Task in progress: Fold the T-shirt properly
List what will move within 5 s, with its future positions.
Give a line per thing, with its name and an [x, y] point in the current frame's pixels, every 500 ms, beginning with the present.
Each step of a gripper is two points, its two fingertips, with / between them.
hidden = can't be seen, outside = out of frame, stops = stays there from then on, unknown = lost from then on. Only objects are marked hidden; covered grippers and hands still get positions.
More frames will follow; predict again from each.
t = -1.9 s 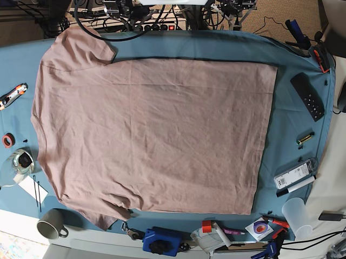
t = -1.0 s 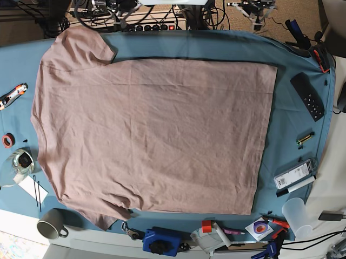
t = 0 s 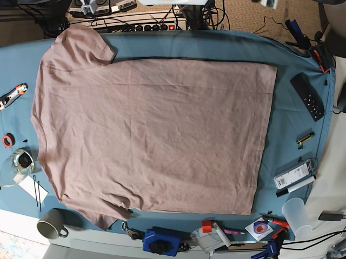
robot's left gripper: [255, 3]/[255, 3] [288, 36]/[287, 36] [290, 49]/[289, 49] [294, 49]/[284, 49] [294, 51]/[284, 51] [294, 51]/[284, 51] [294, 51]/[284, 51] [293, 52]/[284, 51] [294, 53]/[284, 53] [292, 58]/[283, 58] [275, 80]/[263, 78]
robot's right gripper: outside [83, 22]/[83, 22] [64, 42]/[58, 43] [66, 43]/[53, 44] [58, 40]/[50, 38] [76, 37]/[69, 35] [81, 36]/[74, 34] [77, 37]/[68, 36] [81, 38]/[73, 36] [99, 36]/[91, 35] [99, 36]/[91, 35]

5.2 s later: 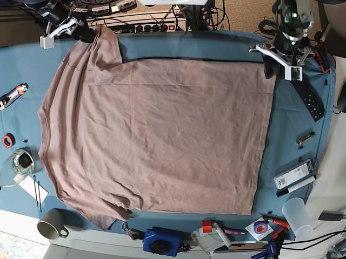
dusty pink T-shirt: [152, 133] [151, 133] [150, 126] [149, 118] [153, 107] [155, 104] [154, 108] [153, 114] [153, 123] [154, 128] [154, 132]
robot's left gripper: [279, 79]/[267, 79] [263, 83]/[256, 83] [254, 78]/[253, 78] [256, 61]/[255, 61] [278, 49]/[277, 49] [283, 49]/[282, 49] [283, 63]/[282, 63] [288, 80]/[287, 80] [289, 98]/[288, 98] [290, 112]/[289, 112] [277, 127]/[277, 127]
robot's right gripper: [99, 36]/[91, 35] [97, 33]/[96, 33] [69, 50]/[68, 50] [53, 31]/[53, 31] [48, 19]/[48, 19] [47, 26]/[47, 25] [47, 39]/[47, 39] [56, 53]/[55, 53] [53, 75]/[52, 75] [54, 88]/[53, 88] [56, 105]/[55, 105]

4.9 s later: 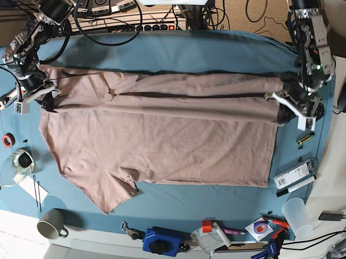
robot's left gripper: [282, 123]/[281, 123] [270, 141]/[269, 141] [271, 147]/[270, 147] [275, 147]/[266, 147] [274, 153]/[265, 152] [274, 135]/[263, 132] [282, 115]/[266, 113] [282, 106]/[267, 106] [281, 93]/[266, 92] [279, 95]/[263, 93] [279, 91]/[263, 89]
robot's right gripper: [54, 104]/[54, 104] [55, 107]/[54, 107] [54, 108]/[53, 108] [54, 112]/[49, 111] [42, 126]/[37, 125] [40, 127]/[35, 126] [47, 115]/[39, 114] [31, 109]/[24, 106] [24, 102]/[17, 98] [40, 98]/[34, 94] [44, 79]/[37, 75]

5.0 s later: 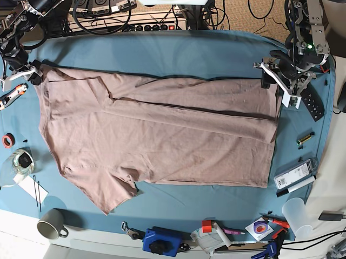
dusty pink T-shirt: [154, 133] [154, 133] [154, 133] [154, 133] [154, 133] [153, 119] [152, 108] [153, 104] stops
robot's left gripper: [279, 91]/[263, 89] [280, 100]/[264, 98] [289, 104]/[275, 103] [283, 104]/[270, 105] [269, 107]/[267, 107] [266, 94]/[265, 94] [275, 74]/[274, 74] [275, 71]/[274, 71] [292, 78]/[278, 77] [295, 97]/[280, 96] [288, 97]/[273, 94]
robot's right gripper: [44, 79]/[37, 75] [55, 82]/[49, 79] [57, 82]/[51, 79] [58, 82]/[52, 78] [58, 79]/[57, 78] [46, 79]/[45, 78] [44, 60]/[43, 60] [45, 53]/[45, 53] [30, 71]/[27, 70] [3, 108]/outside [43, 146]/[37, 145]

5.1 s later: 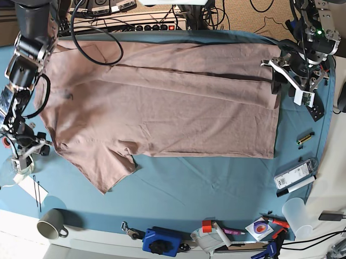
dusty pink T-shirt: [153, 103] [153, 103] [154, 101] [155, 99] stops
robot's left gripper: [288, 97]/[273, 94] [288, 99]/[273, 96] [288, 100]/[273, 97] [288, 100]/[273, 98] [288, 100]/[273, 98] [288, 100]/[273, 98] [288, 101]/[273, 98] [288, 130]/[273, 128] [275, 154]/[262, 152] [269, 152]/[257, 151] [258, 150]/[258, 150]
robot's right gripper: [49, 148]/[43, 147] [60, 131]/[59, 131] [63, 114]/[62, 114] [50, 97]/[50, 97] [52, 101]/[45, 102] [50, 143]/[45, 142] [86, 145]/[79, 144] [88, 144]/[81, 143] [88, 143]/[81, 142] [88, 143]/[82, 142] [84, 142]/[84, 142]

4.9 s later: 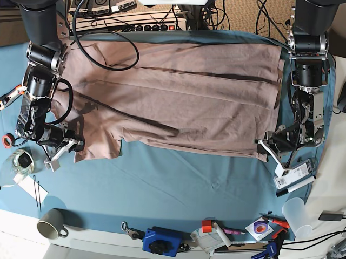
dusty pink T-shirt: [156, 97] [156, 98] [155, 97] [154, 87] [154, 81] [155, 75] [155, 74] [155, 74] [154, 73] [151, 74] [133, 74]
robot's left gripper: [258, 150]/[258, 150] [258, 148]/[257, 148] [266, 148]/[266, 148] [274, 127]/[273, 127] [271, 103]/[271, 103] [270, 88]/[269, 88] [277, 88]/[265, 84] [273, 86]/[259, 85] [262, 77]/[260, 77] [254, 94]/[253, 93] [219, 82]/[218, 81]
robot's right gripper: [85, 141]/[84, 141] [71, 154]/[71, 154] [63, 150]/[63, 150] [55, 125]/[54, 125] [39, 92]/[39, 92] [42, 79]/[41, 79] [45, 78]/[38, 78] stops

